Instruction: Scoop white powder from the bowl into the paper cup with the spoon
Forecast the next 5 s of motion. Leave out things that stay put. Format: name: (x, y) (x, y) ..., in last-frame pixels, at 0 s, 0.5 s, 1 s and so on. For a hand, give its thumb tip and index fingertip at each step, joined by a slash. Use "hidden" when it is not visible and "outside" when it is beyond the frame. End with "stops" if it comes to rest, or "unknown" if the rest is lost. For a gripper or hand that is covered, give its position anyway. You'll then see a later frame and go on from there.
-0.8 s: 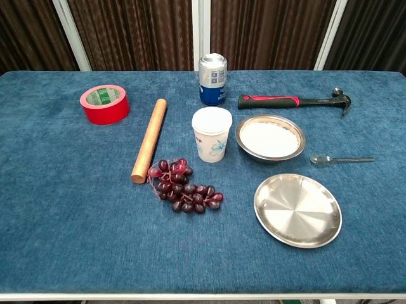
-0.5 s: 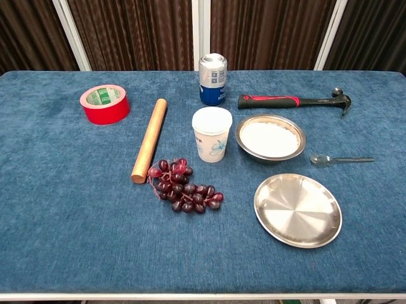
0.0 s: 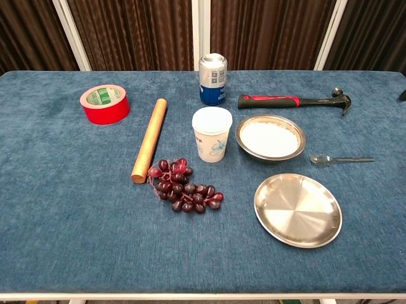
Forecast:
clear plastic spoon: (341, 160) (341, 160) (341, 160) (342, 160) (344, 156) (350, 150) (336, 128) (296, 127) (285, 130) (283, 129) (290, 119)
five-fingered robot hand: (405, 123)/(399, 99) (366, 159)/(351, 142) (355, 163)/(343, 149) (352, 166)/(346, 156) (355, 162)/(350, 154) (361, 155)/(357, 147) (349, 128)/(341, 122) (310, 122)/(303, 119) (299, 124)/(291, 121) (297, 124)/(289, 120) (306, 119)/(299, 113)

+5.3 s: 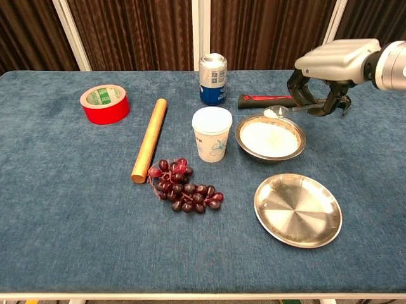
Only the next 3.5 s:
clear plastic spoon: (293, 110) (259, 98) (230, 101) (218, 98) (222, 94) (239, 95) (280, 139) (293, 188)
five-fingered robot hand: (308, 111)/(301, 106) (275, 95)/(269, 90) (246, 93)/(239, 90) (231, 85)/(221, 85) (233, 84)/(223, 83) (255, 88)/(246, 84) (295, 139)/(288, 131) (310, 186)/(291, 170)

